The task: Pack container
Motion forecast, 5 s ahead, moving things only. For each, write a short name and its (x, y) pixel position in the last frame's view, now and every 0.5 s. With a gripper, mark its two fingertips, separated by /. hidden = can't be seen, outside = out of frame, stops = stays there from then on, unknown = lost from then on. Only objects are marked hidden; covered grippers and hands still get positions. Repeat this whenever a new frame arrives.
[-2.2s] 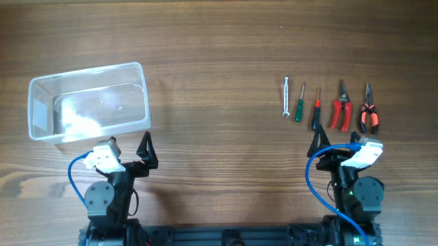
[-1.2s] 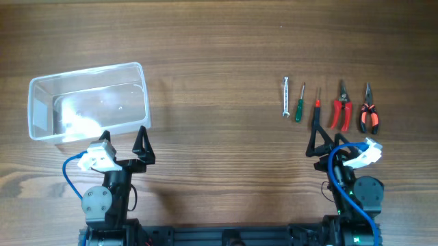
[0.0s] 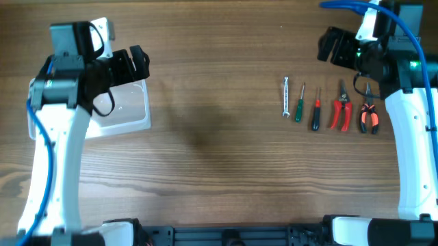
clear plastic container: (90, 103) (85, 105) (87, 111) (168, 93) (190, 92) stops
orange and black pliers: (369, 110) (369, 110) (369, 110) (369, 110) (369, 110) (369, 110) (369, 110) (369, 110) (369, 110) (377, 71) (344, 39)
left gripper: (123, 53)/(140, 49) (132, 81)/(141, 79) (141, 100)/(148, 100) (221, 100)/(227, 101) (242, 107)/(248, 109) (202, 67)/(212, 67) (152, 14)/(167, 12) (29, 14)/(53, 33) (25, 14)/(51, 34) stops
right gripper: (322, 49)/(337, 53) (319, 59)/(332, 63) (317, 64)/(330, 68) (317, 63)/(330, 67) (317, 62)/(330, 66) (341, 70)/(354, 74) (372, 79)/(383, 85) (359, 103)/(375, 107) (356, 114)/(375, 118) (362, 88)/(376, 91) (334, 63)/(341, 63)

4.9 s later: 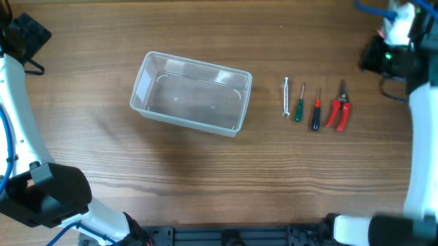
clear plastic container: (191, 94) (191, 94) (191, 94) (190, 93) (190, 93) (190, 93) (190, 93) (190, 93) (190, 87) (193, 74) (195, 74)
orange and black pliers: (386, 33) (178, 61) (174, 72) (177, 77) (179, 81) (181, 85) (181, 85) (181, 85) (181, 79) (182, 68) (185, 67)
red-handled cutters: (340, 107) (340, 107) (340, 107) (340, 107) (340, 107) (340, 107) (344, 102) (293, 85) (212, 71) (213, 84) (218, 89)
right gripper: (368, 59)/(377, 62) (195, 77)/(199, 68) (192, 81)/(194, 72) (238, 91)/(245, 87) (284, 101)/(296, 102) (331, 111)/(348, 117) (334, 105)/(350, 110) (289, 91)/(300, 90) (217, 81)/(223, 71) (216, 88)/(222, 78) (239, 77)/(249, 71)

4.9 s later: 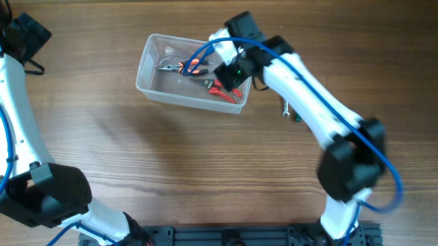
black and red screwdriver: hidden (317, 111) (317, 111) (317, 111) (314, 16) (180, 72) (181, 76) (182, 80) stops
green screwdriver: (300, 104) (300, 104) (300, 104) (300, 104) (300, 104) (300, 104) (300, 104) (300, 104) (300, 104) (303, 106) (310, 108)
right gripper: (219, 79)/(229, 71) (320, 67)/(333, 69) (311, 105)/(324, 108) (313, 117)/(320, 118) (307, 40)/(314, 42) (194, 80)/(196, 74) (229, 82)/(236, 79) (265, 83)/(276, 84) (291, 93)/(305, 97) (300, 107)/(307, 109) (306, 109)/(312, 111)

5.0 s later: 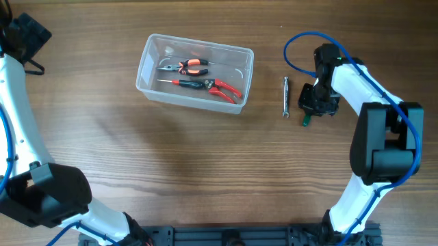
green screwdriver: (310, 108) (305, 59) hidden (204, 102) (199, 103) stops
small silver wrench: (286, 97) (286, 97) (286, 97) (286, 97) (286, 97) (286, 97) (287, 90) (275, 69) (207, 78) (201, 89) (203, 92)
right gripper: (306, 109)/(312, 111) (300, 67)/(307, 69) (201, 92)/(204, 85) (204, 105)/(207, 98) (289, 60)/(300, 61) (276, 89)/(290, 92) (284, 83)/(291, 85) (272, 62)/(277, 62) (202, 79)/(205, 74) (198, 80)/(202, 77) (228, 27)/(242, 38)

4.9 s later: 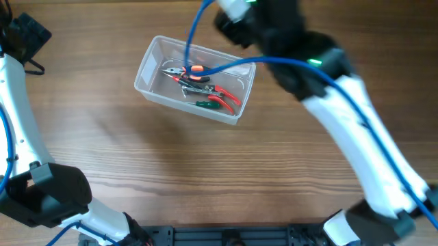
left gripper: (25, 14)/(50, 34) (25, 14)/(50, 34) (25, 14)/(50, 34) (25, 14)/(50, 34) (25, 14)/(50, 34) (25, 14)/(50, 34) (25, 14)/(50, 34) (25, 14)/(50, 34) (25, 14)/(50, 34) (40, 62)/(64, 63) (55, 109)/(78, 93)
right gripper: (219, 25)/(233, 38) (263, 35)/(279, 39) (308, 35)/(327, 41) (365, 63)/(416, 77) (355, 94)/(408, 103) (330, 119)/(376, 123) (316, 132)/(357, 135) stops

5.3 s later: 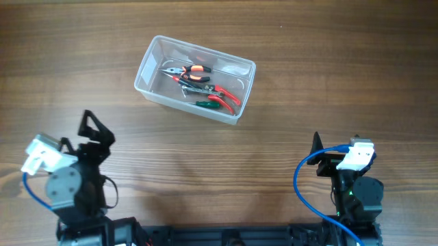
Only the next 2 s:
left gripper: (64, 138)/(87, 110) (93, 146)/(115, 125) (99, 147)/(122, 127) (103, 147)/(125, 128) (103, 147)/(125, 128)

